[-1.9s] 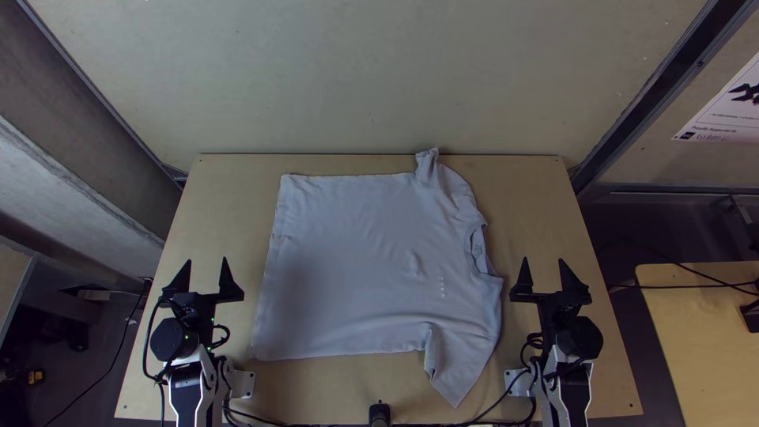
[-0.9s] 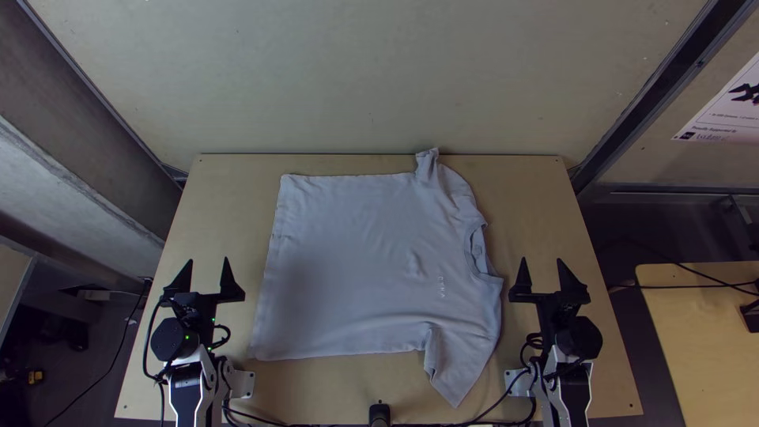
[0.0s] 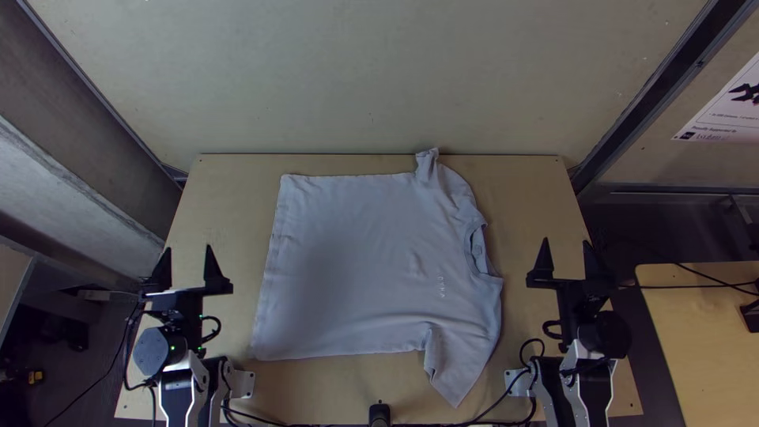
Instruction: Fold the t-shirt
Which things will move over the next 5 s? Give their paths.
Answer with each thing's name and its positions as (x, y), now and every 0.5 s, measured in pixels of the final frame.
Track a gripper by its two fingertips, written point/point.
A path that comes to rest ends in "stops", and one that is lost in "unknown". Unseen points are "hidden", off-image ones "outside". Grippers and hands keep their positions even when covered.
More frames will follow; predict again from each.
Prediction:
robot's left gripper: (172, 245)/(215, 242) (144, 189)/(192, 186) (171, 145)/(213, 140) (226, 150)/(261, 146) (248, 166)/(278, 163) (258, 174)/(286, 171) (264, 181)/(292, 180) (265, 180)/(293, 179) (262, 175)/(290, 174) stops
robot's right gripper: (542, 237)/(584, 239) (558, 184)/(604, 187) (545, 139)/(587, 143) (509, 135)/(544, 140) (492, 138)/(523, 145) (483, 144)/(512, 151) (478, 144)/(507, 151) (466, 153)/(493, 159) (447, 169)/(473, 172) (440, 175)/(467, 176) (445, 171)/(472, 172)

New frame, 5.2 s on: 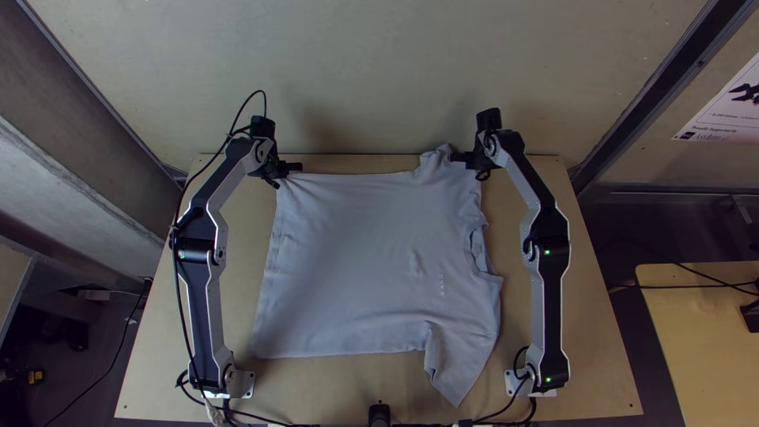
light grey t-shirt: (381, 268) (381, 268) (381, 272) (381, 281) (381, 289) stops
robot's left gripper: (260, 174)/(289, 173) (259, 174)/(288, 171) (255, 179)/(285, 176) (264, 191)/(264, 191) (265, 224)/(265, 224) (251, 243)/(281, 241) (247, 242)/(278, 240) (232, 270)/(266, 271) (228, 320)/(259, 335) (230, 335)/(256, 356) (238, 337)/(263, 359)
robot's right gripper: (459, 164)/(486, 165) (463, 169)/(491, 171) (468, 181)/(497, 183) (471, 200)/(502, 200) (473, 230)/(505, 229) (471, 249)/(502, 248) (487, 241)/(520, 243) (497, 260)/(534, 262) (484, 300)/(520, 299) (479, 309)/(515, 307) (478, 318)/(513, 315)

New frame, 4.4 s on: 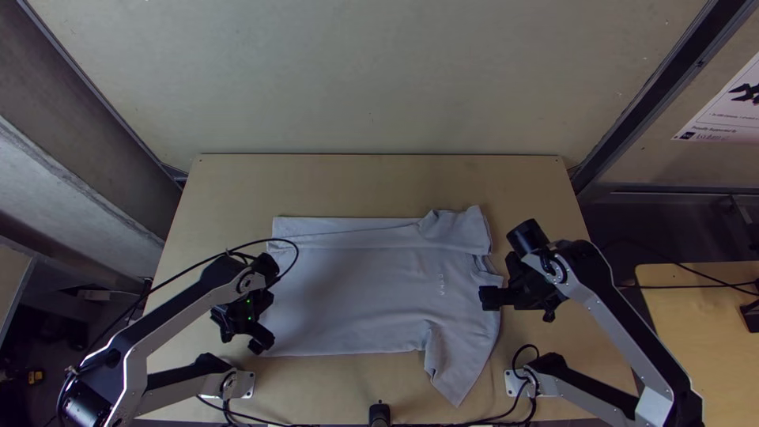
light grey t-shirt: (382, 291) (382, 290) (383, 290) (383, 289) (383, 288) (383, 287) (385, 280) (384, 263) (384, 251) (384, 248) (384, 244)
robot's left gripper: (229, 333)/(256, 354) (235, 338)/(260, 360) (244, 335)/(269, 356) (244, 325)/(271, 344) (243, 323)/(270, 341) (243, 321)/(270, 340) (245, 291)/(276, 303) (242, 275)/(274, 284) (246, 249)/(277, 255) (252, 240)/(282, 245) (255, 233)/(284, 236)
robot's right gripper: (479, 309)/(515, 307) (479, 313)/(514, 310) (479, 344)/(513, 338) (468, 364)/(501, 357) (463, 371)/(495, 361) (452, 349)/(483, 339) (461, 328)/(494, 322) (478, 286)/(511, 285) (479, 250)/(511, 250) (473, 225)/(503, 225) (471, 216)/(499, 217)

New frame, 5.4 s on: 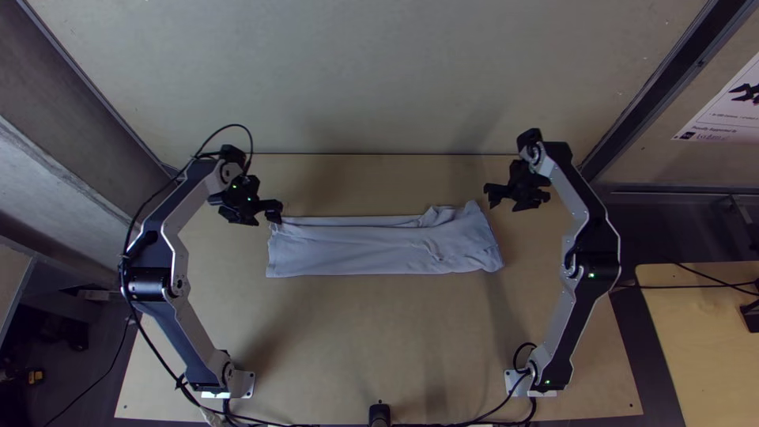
light grey t-shirt: (384, 244) (384, 244) (384, 244) (384, 244) (371, 243) (356, 240) (327, 237) (266, 231) (267, 229) (294, 229) (303, 230)
robot's left gripper: (251, 224)/(280, 222) (247, 227)/(268, 215) (246, 240)/(262, 227) (267, 244)/(283, 233) (304, 241)/(325, 235) (297, 240)/(322, 237) (234, 233)/(261, 227) (171, 219)/(204, 217) (186, 199)/(222, 207) (247, 195)/(280, 209) (288, 200)/(317, 214)
robot's right gripper: (488, 205)/(517, 209) (521, 175)/(555, 182) (558, 146)/(595, 159) (570, 141)/(607, 156) (569, 145)/(607, 161) (561, 163)/(596, 179) (549, 175)/(582, 192) (533, 182)/(564, 197) (531, 186)/(563, 202) (540, 191)/(571, 208) (542, 197)/(574, 215)

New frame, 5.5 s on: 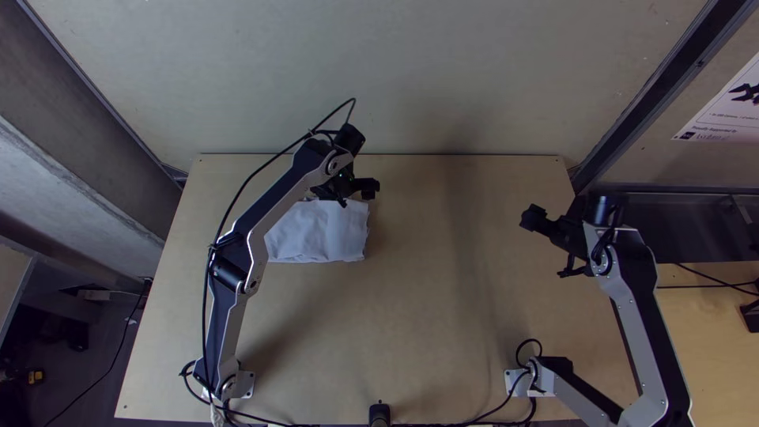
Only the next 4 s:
robot's left gripper: (335, 198)/(367, 197) (307, 179)/(340, 177) (233, 141)/(272, 139) (153, 154)/(203, 156) (118, 220)/(176, 220) (144, 257)/(195, 255) (186, 257)/(228, 255) (198, 259)/(238, 258) (202, 259)/(241, 259)
robot's right gripper: (521, 211)/(551, 226) (519, 201)/(551, 213) (557, 141)/(602, 144) (640, 138)/(703, 142) (650, 226)/(717, 228) (602, 254)/(659, 255) (553, 242)/(596, 246) (534, 256)/(571, 262) (537, 256)/(573, 263)

